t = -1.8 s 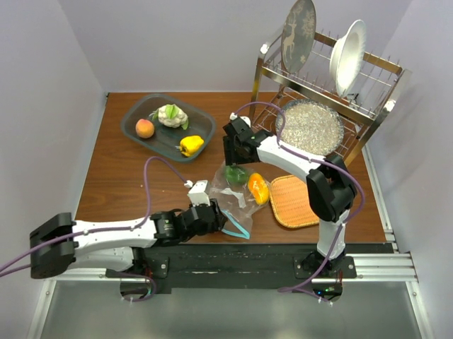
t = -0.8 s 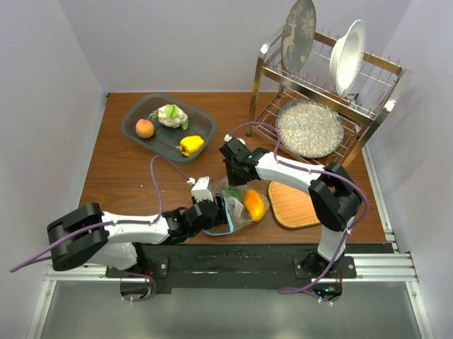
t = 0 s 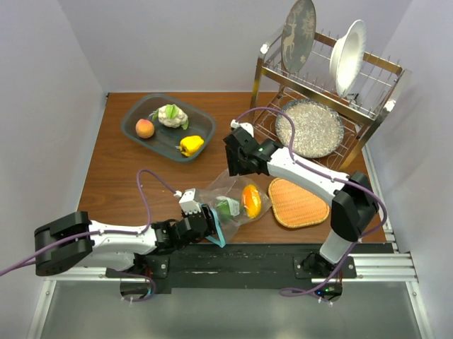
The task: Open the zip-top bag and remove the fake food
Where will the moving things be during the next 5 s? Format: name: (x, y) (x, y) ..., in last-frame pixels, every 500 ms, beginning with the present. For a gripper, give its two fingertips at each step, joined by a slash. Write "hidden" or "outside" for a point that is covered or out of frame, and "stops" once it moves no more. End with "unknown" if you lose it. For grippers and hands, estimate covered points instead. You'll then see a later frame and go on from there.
clear zip-top bag with blue seal: (232, 206) (235, 205) (235, 202) (234, 200) (233, 201) (232, 199) (230, 197) stops
green bell pepper: (224, 208) (230, 205) (232, 203) hidden hidden (215, 210) (205, 191) (176, 155) (162, 141) stops
orange-yellow mango: (251, 201) (255, 198) (256, 195) (255, 191) (255, 191) hidden hidden (257, 188) stops
robot's left gripper: (210, 221)/(220, 220) (213, 214)/(228, 213) (222, 205)/(241, 205) (225, 206)/(243, 206) (218, 210)/(233, 210) (206, 211)/(220, 211) (195, 207)/(209, 207) (164, 151)/(179, 145) (156, 141)/(177, 131) (178, 164)/(184, 162) (204, 207)/(204, 207)
robot's right gripper: (234, 170)/(248, 168) (242, 196)/(244, 196) (231, 194)/(234, 193) (228, 196)/(235, 194) (233, 196)/(247, 194) (239, 196)/(252, 195) (239, 195)/(252, 194) (238, 188)/(252, 187) (240, 191)/(257, 189) (250, 182)/(269, 181) (254, 184)/(268, 184)

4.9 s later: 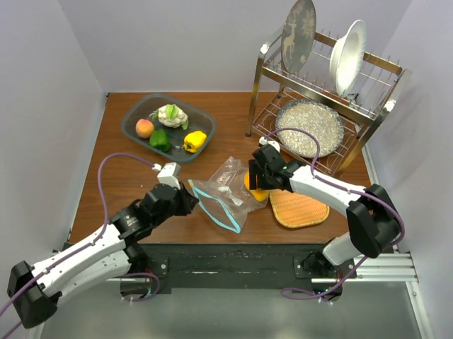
orange-yellow mango: (256, 187) (246, 191) (233, 187) (213, 193) (213, 194) (214, 194) (209, 197) (206, 199) (199, 199) (183, 158) (177, 141)
robot's left gripper: (197, 200)/(197, 200) (216, 211)/(216, 211) (208, 218)/(208, 218) (207, 217)/(207, 217) (203, 211)/(207, 210) (201, 204)/(211, 201) (194, 197)/(211, 192) (197, 199)/(212, 195) (190, 201)/(204, 198) (174, 147)/(189, 141) (167, 134)/(181, 129)
robot's right gripper: (253, 185)/(270, 184) (252, 188)/(254, 188) (249, 179)/(249, 179) (253, 180)/(259, 179) (238, 180)/(249, 177) (220, 182)/(229, 179) (216, 193)/(226, 189) (227, 194)/(230, 193) (233, 190)/(236, 190) (232, 182)/(236, 181) (236, 179)/(245, 178)

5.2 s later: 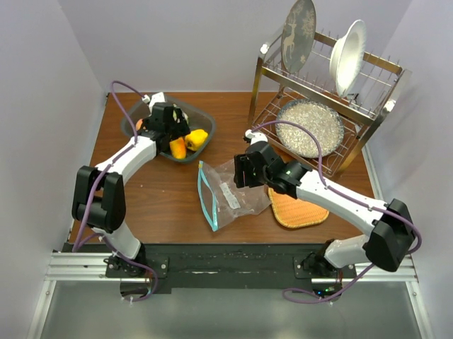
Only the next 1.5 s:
robot's left gripper: (164, 136)/(185, 129) (171, 135)/(194, 129) (206, 189)/(229, 194) (195, 192)/(218, 196)
robot's right gripper: (235, 179)/(250, 176) (238, 176)/(258, 172) (253, 180)/(273, 177) (258, 187)/(278, 184)

